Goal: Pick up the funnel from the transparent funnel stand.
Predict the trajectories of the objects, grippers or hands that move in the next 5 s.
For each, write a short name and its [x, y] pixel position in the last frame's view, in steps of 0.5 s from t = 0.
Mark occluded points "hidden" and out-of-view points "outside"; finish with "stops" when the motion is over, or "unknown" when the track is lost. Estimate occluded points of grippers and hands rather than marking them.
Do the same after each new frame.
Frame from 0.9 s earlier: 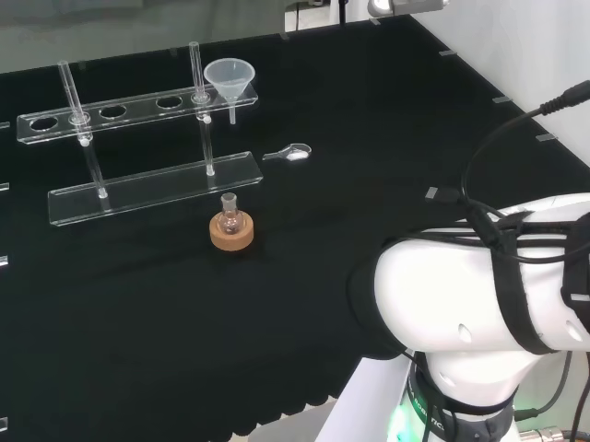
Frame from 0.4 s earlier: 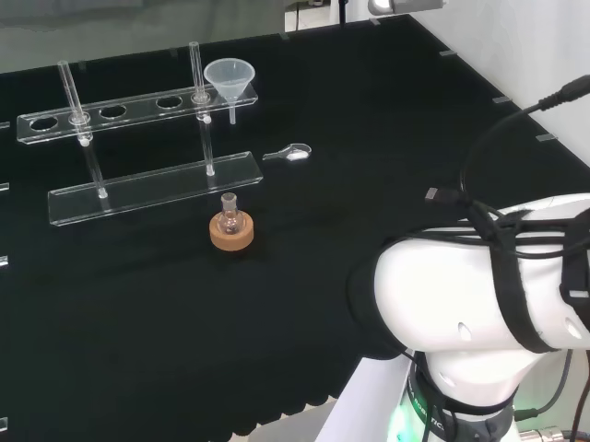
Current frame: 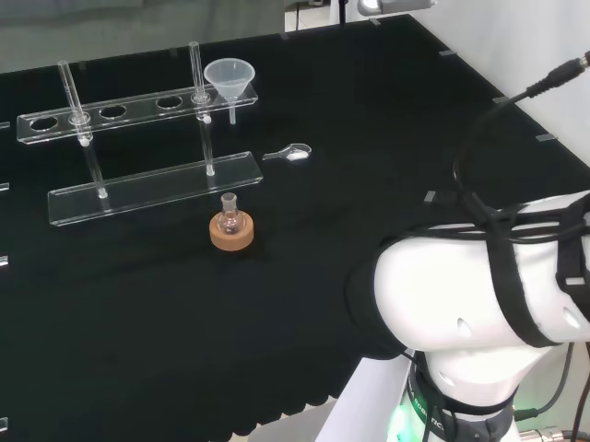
robot's hand: outside outside outside outside [209, 19] [210, 43] [214, 62] [213, 71] [218, 70] [221, 73] [223, 79]

